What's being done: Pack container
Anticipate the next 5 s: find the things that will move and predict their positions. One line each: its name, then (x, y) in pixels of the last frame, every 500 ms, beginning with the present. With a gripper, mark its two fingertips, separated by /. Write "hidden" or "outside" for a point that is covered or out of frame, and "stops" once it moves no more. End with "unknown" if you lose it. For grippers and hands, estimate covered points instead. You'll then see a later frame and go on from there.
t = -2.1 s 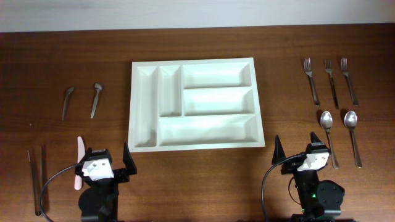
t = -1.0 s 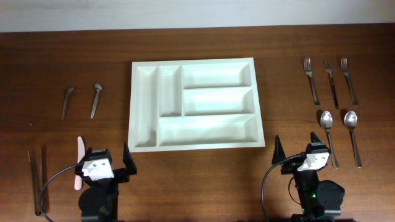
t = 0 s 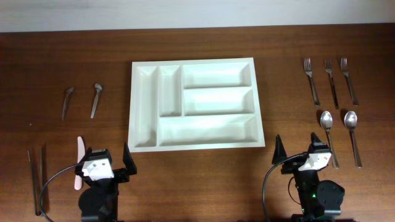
right gripper: (278, 134)/(313, 132) (278, 133)/(314, 129) (294, 116)/(336, 116) (298, 99)/(336, 98) (298, 94)/(333, 91) (301, 83)/(334, 80) (304, 81)/(335, 78) (301, 84)/(331, 80) (298, 87)/(326, 83) (297, 88)/(323, 84) (301, 86)/(319, 83)

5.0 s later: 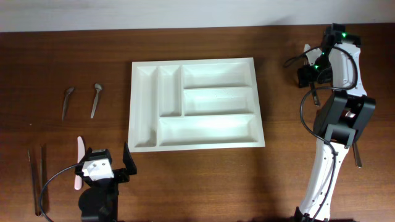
silver fork: (312, 81) (312, 81) (312, 81) (312, 81) (311, 81) (310, 80) (306, 78) (279, 64) (244, 61) (225, 67) (223, 72)
right gripper: (301, 86)/(319, 83) (307, 84)/(315, 83) (309, 83)/(314, 82) (309, 82)/(314, 81) (309, 82)/(313, 81) (308, 80)/(312, 79) (305, 78)/(309, 76) (280, 67)/(283, 64) (247, 65)/(249, 61) (229, 70)/(230, 66) (227, 75)/(228, 71)

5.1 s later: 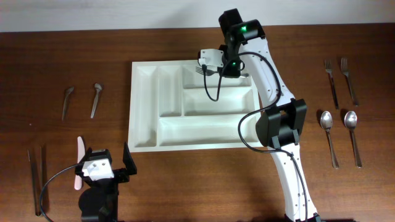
silver fork: (222, 73) (220, 78) (218, 81) (217, 84) stops
right gripper: (227, 76)/(228, 72) (224, 81)/(225, 76) (232, 64)/(240, 55) (243, 42)/(259, 28) (317, 43)/(352, 42) (320, 57)/(352, 56) (322, 71)/(352, 71) (326, 79)/(354, 80) (324, 84)/(350, 84) (322, 86)/(345, 86) (324, 86)/(342, 86)

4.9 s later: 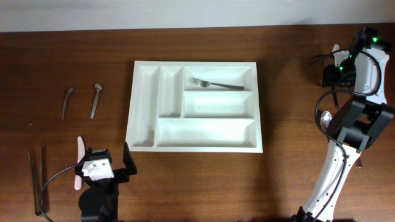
slim silver fork: (332, 83) (332, 83) (331, 83) (331, 83) (327, 82) (307, 76) (269, 66) (239, 66) (224, 72) (221, 73) (220, 74)
right gripper: (324, 86)/(343, 86) (325, 86)/(340, 86) (327, 84)/(336, 84) (329, 83)/(333, 83) (325, 82)/(329, 81) (307, 77)/(310, 75) (271, 69)/(274, 66) (243, 70)/(245, 66) (229, 75)/(229, 71) (227, 76)/(228, 73) (226, 77)/(227, 73)

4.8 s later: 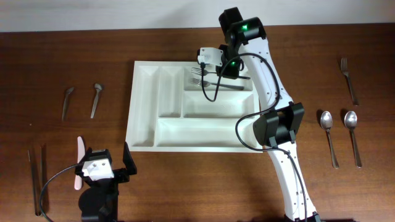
slim silver fork: (220, 74) (220, 75) (219, 80) (219, 85) stops
right gripper: (226, 77)/(227, 73) (226, 78)/(227, 72) (247, 68)/(256, 58) (267, 57)/(284, 43) (317, 75)/(342, 72) (346, 82)/(375, 85) (341, 82)/(367, 83) (337, 85)/(362, 86) (339, 86)/(360, 87) (343, 85)/(357, 86) (347, 85)/(354, 85)

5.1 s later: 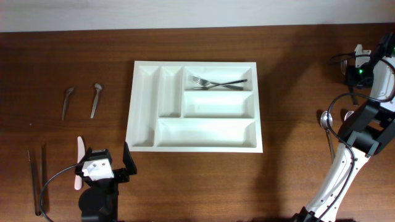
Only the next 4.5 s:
silver fork: (349, 81) (349, 81) (349, 81) (321, 69) (294, 57) (263, 52) (228, 61) (224, 72) (221, 78) (218, 84)
right gripper: (347, 85)/(354, 85) (348, 85)/(352, 84) (347, 85)/(352, 85) (321, 74)/(325, 73) (295, 63)/(298, 61) (265, 57)/(268, 53) (234, 66)/(236, 62) (231, 75)/(232, 70) (228, 79)/(231, 71) (225, 83)/(229, 72)

